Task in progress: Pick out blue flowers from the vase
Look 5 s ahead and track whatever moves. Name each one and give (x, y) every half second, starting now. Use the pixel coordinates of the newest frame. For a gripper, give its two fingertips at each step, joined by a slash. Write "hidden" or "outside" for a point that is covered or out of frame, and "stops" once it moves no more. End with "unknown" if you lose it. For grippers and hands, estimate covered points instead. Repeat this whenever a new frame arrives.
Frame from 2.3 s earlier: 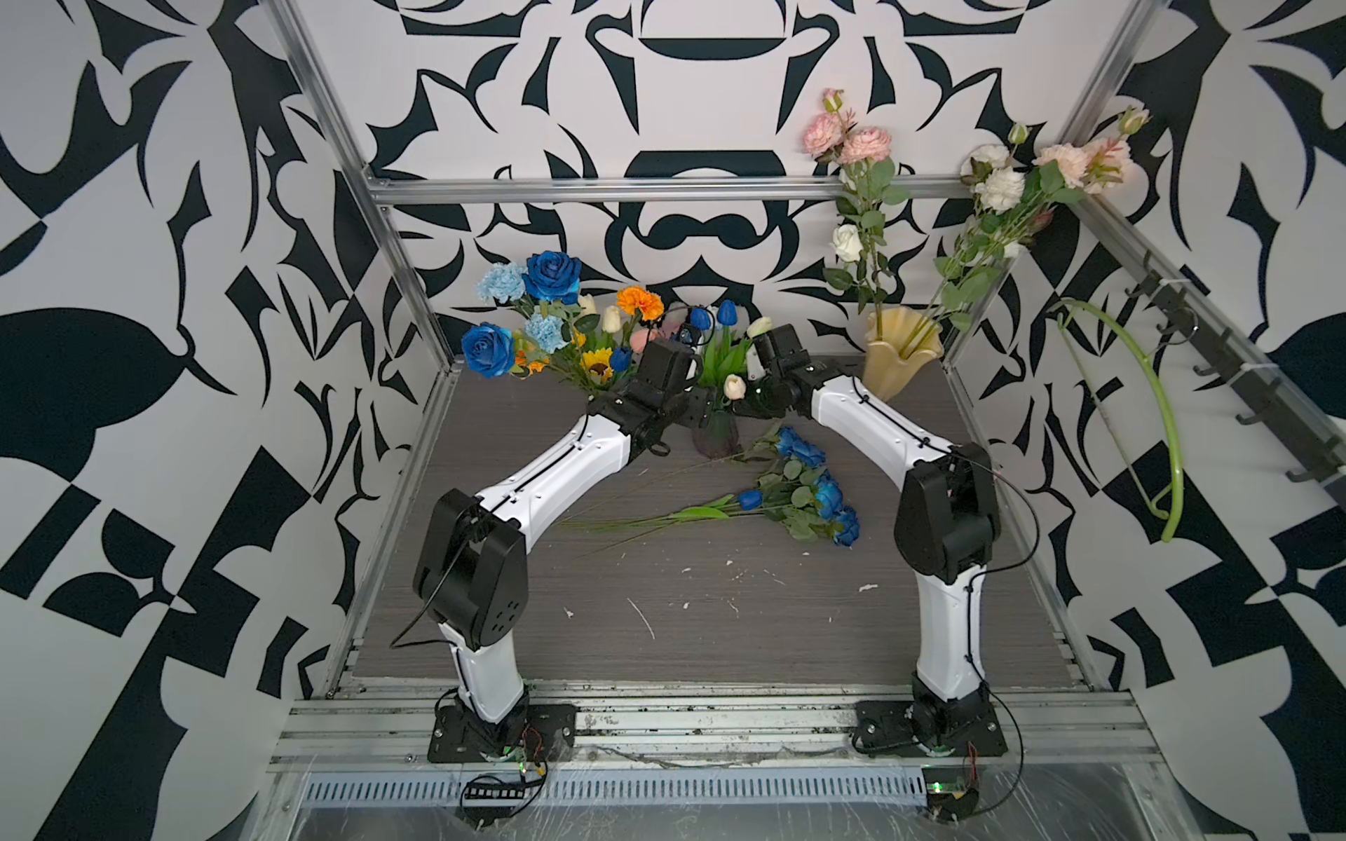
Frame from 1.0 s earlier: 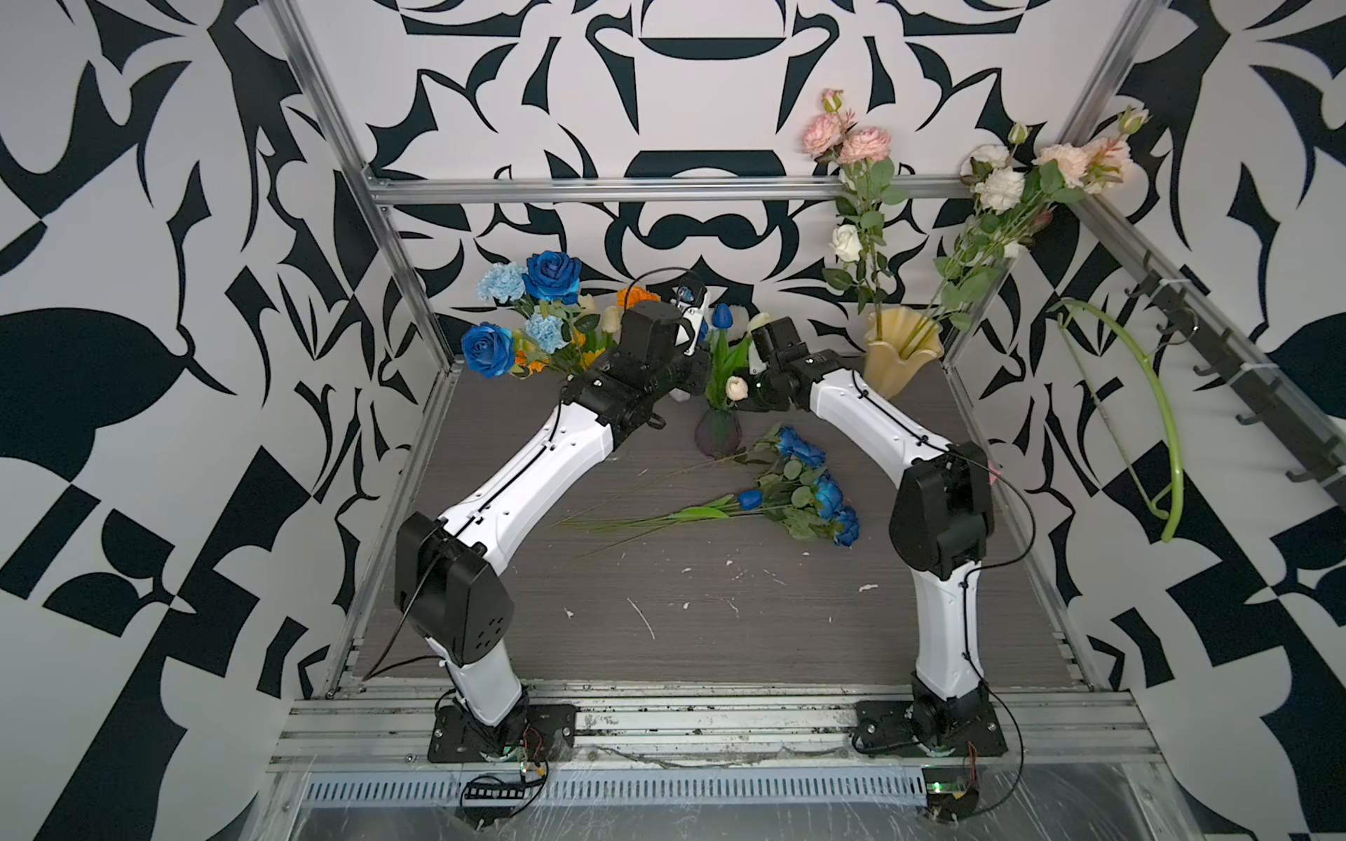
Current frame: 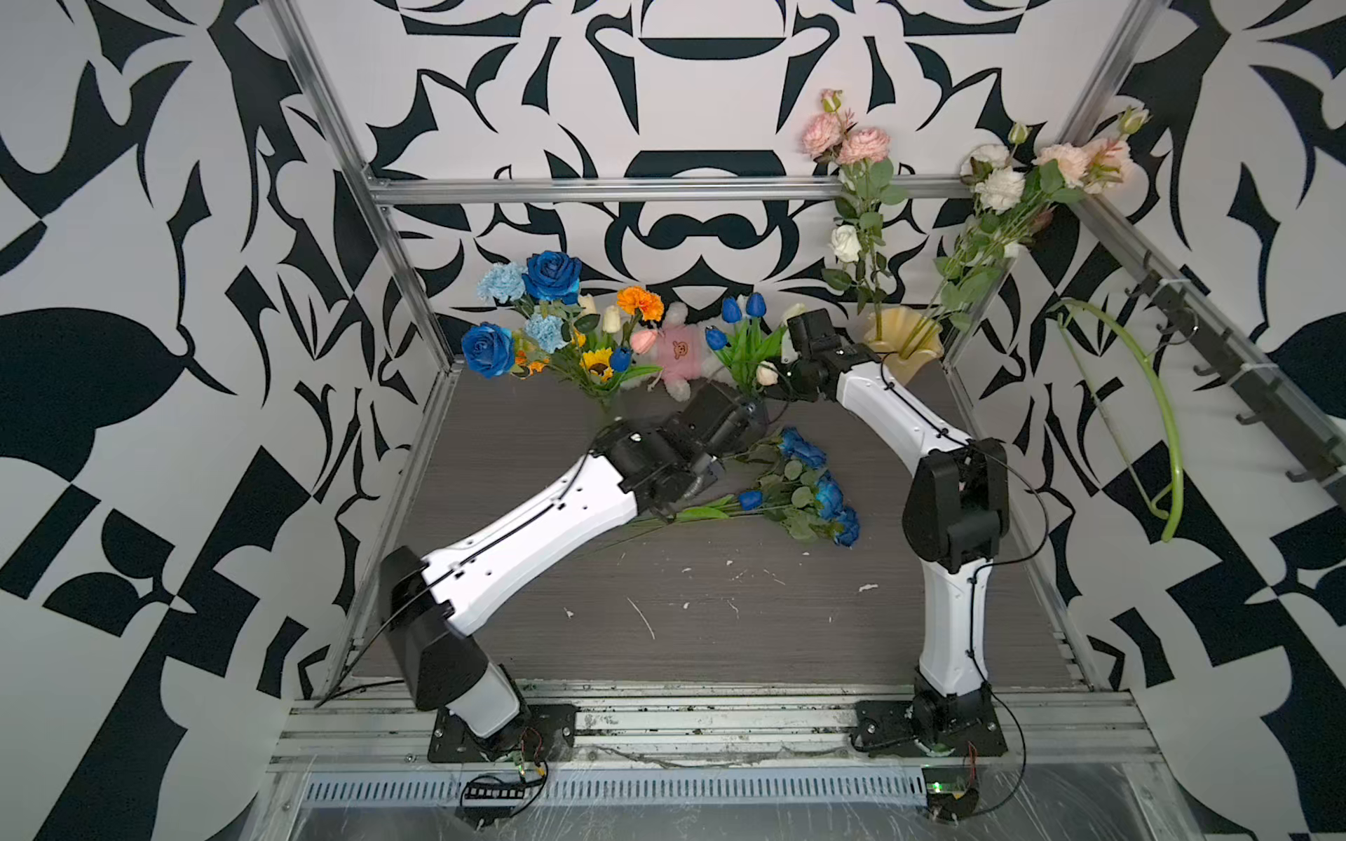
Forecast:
blue tulip: (719, 437) (697, 482) (683, 490) stops
left gripper: (755, 420)/(757, 425) (779, 464)/(784, 471) (790, 454)/(801, 468) (745, 413)/(757, 429) (731, 377)/(734, 397) (735, 372)/(737, 390) (734, 370)/(736, 385) (734, 366)/(736, 380) stops

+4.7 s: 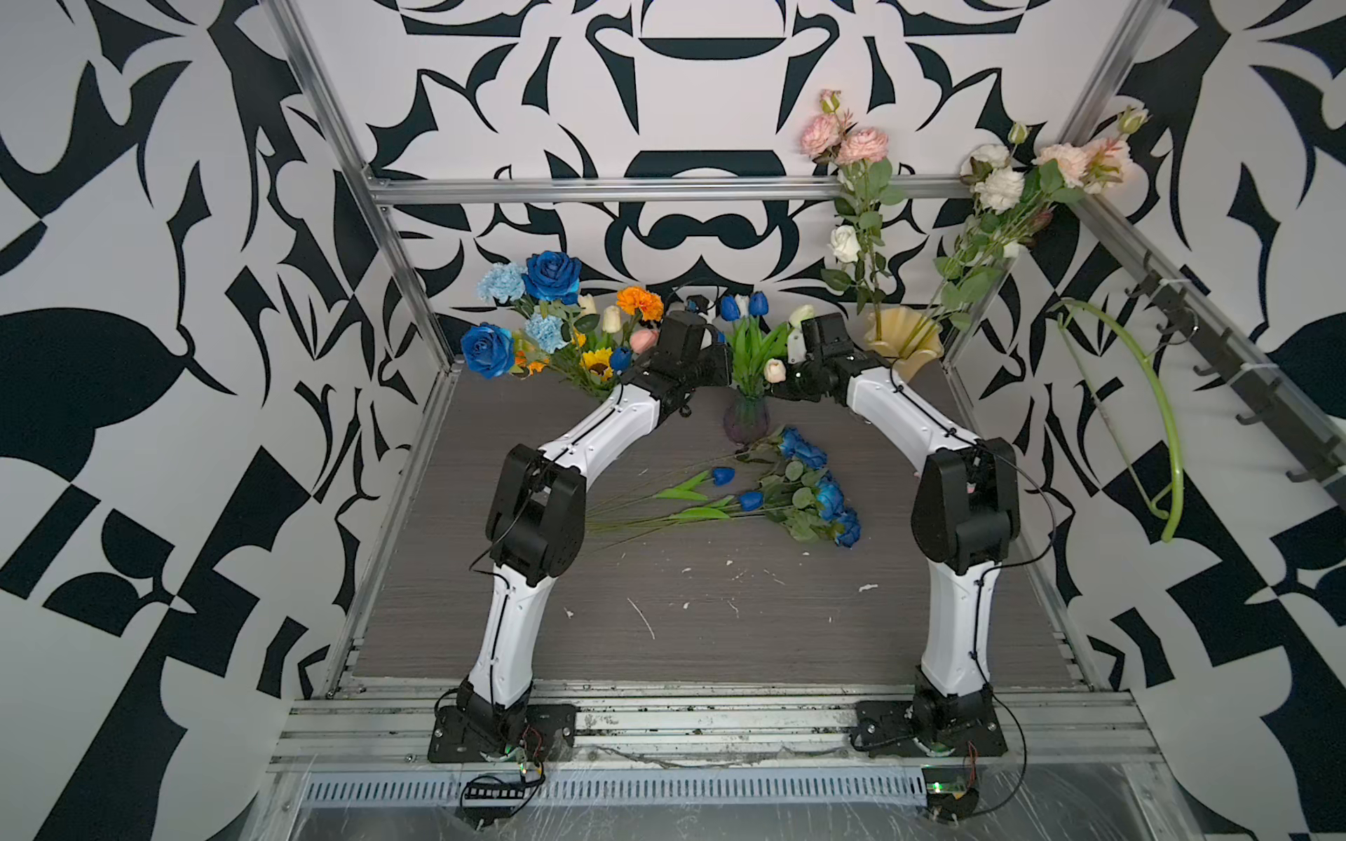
blue tulip: (732, 370) (734, 368) (734, 360) (734, 358) (734, 368) (723, 419) (696, 492) stops
left gripper: (732, 366)/(734, 374) (734, 368)/(736, 372) (736, 360)/(738, 364) (736, 360)/(738, 364) (735, 383)/(737, 387) (755, 422)/(758, 427) (776, 467)/(780, 473) (757, 440)/(765, 452) (745, 394)/(750, 411) (743, 366)/(745, 384) (744, 360)/(747, 376)

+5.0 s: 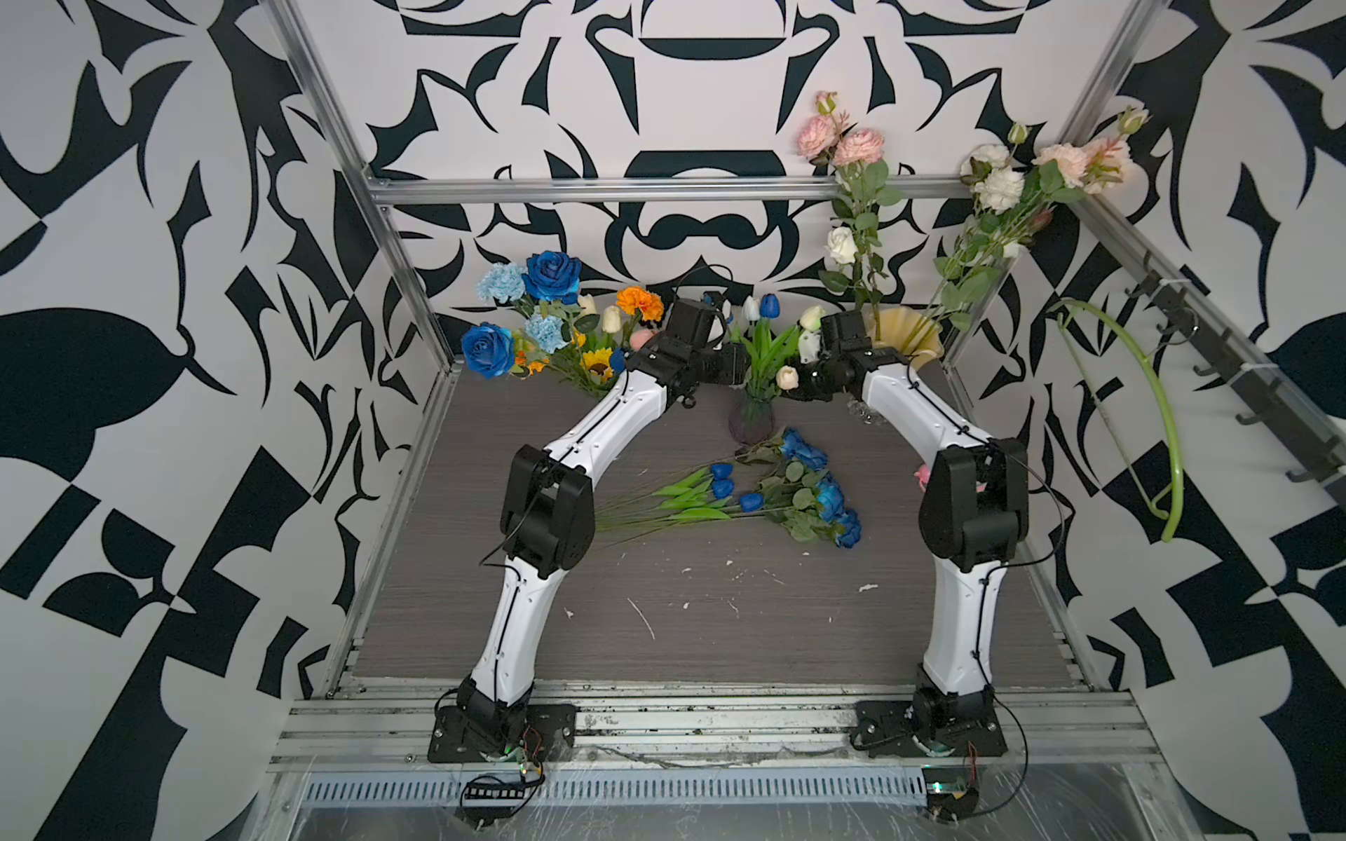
blue tulip: (736, 351) (740, 353) (740, 353) (732, 341) (728, 362) (710, 450) (694, 493) (686, 500) stops
left gripper: (744, 360)/(747, 376) (742, 357)/(744, 366) (738, 360)/(740, 364) (734, 343)/(736, 347) (734, 372)/(736, 376) (756, 440)/(759, 444) (765, 461)/(773, 470) (758, 418)/(771, 431) (743, 353)/(754, 368) (744, 341)/(752, 356) (753, 339)/(759, 353)

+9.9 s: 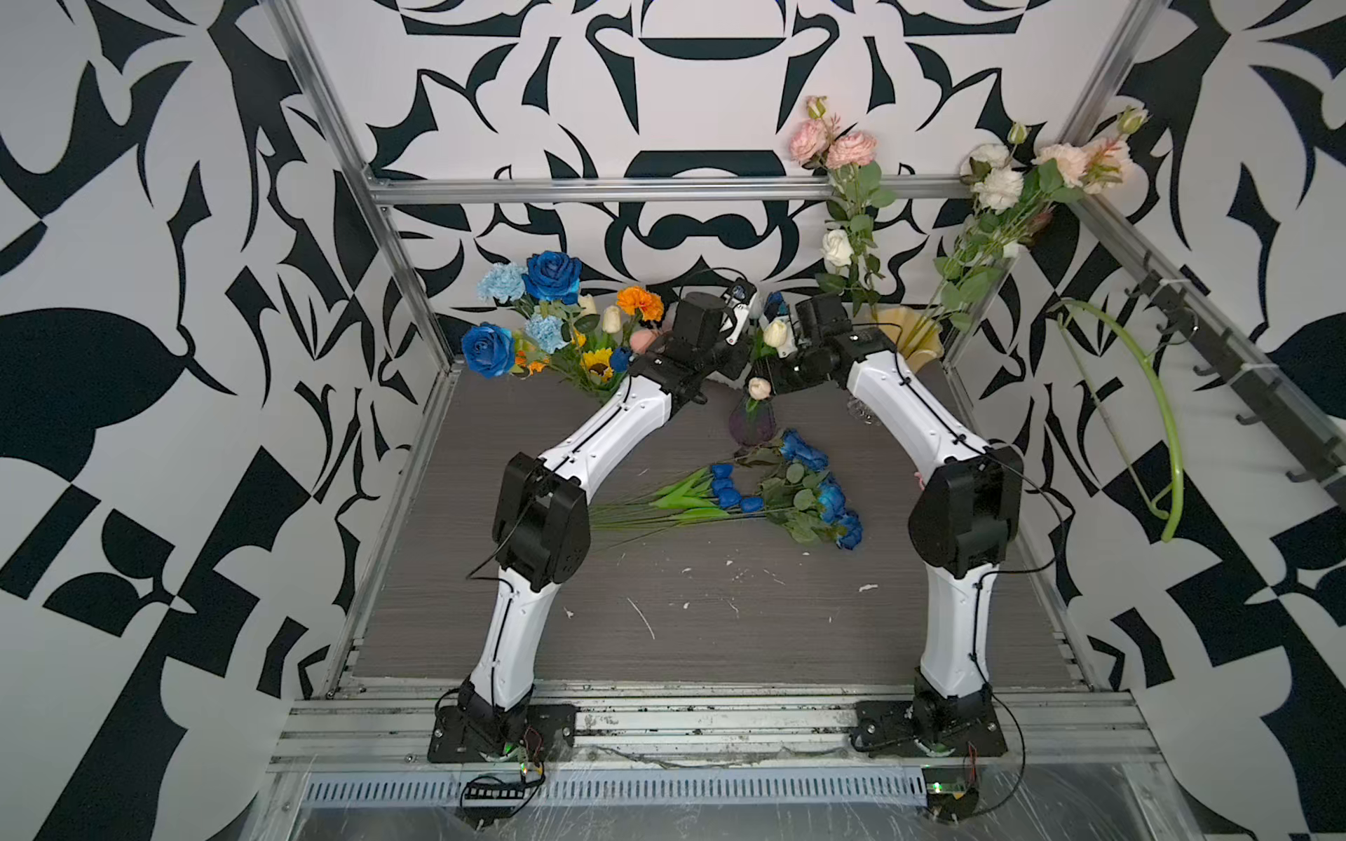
right gripper: (759, 368)/(765, 389) (760, 361)/(767, 382) (760, 359)/(767, 380) (757, 373)/(765, 392) (755, 370)/(764, 389) (763, 364)/(770, 385) (787, 345)/(789, 364) (784, 326)/(788, 345) (770, 315)/(774, 334) stops

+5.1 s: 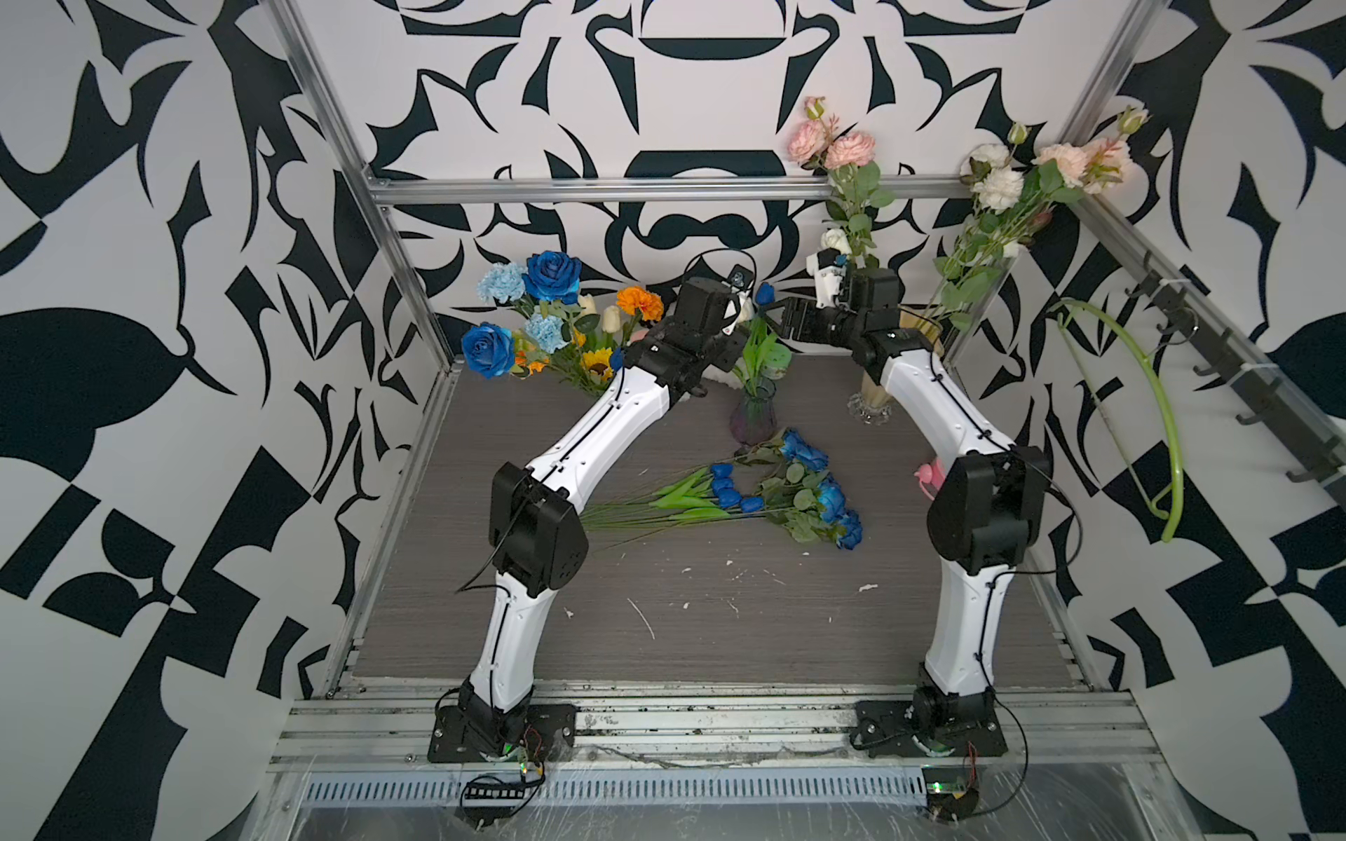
blue tulip: (761, 343) (761, 343) (761, 343) (761, 343) (761, 343) (761, 341) (778, 328) (807, 312) (829, 311) (832, 332) (829, 343)
left gripper: (742, 347)/(744, 351) (742, 347)/(744, 351) (742, 343)/(744, 347) (744, 350)/(746, 354) (742, 357)/(744, 362) (742, 360)/(744, 364) (740, 360)/(742, 364) (744, 357)/(749, 364) (758, 365)/(765, 375) (792, 379)/(804, 393) (819, 376)/(829, 386)
right gripper: (768, 309)/(772, 328) (791, 330)/(795, 349) (778, 351)/(782, 368) (769, 342)/(772, 359) (763, 339)/(765, 351) (765, 336)/(768, 343) (784, 322)/(787, 326) (815, 316)/(817, 321) (837, 315)/(839, 319) (841, 322)/(843, 327) (840, 332)/(842, 338)

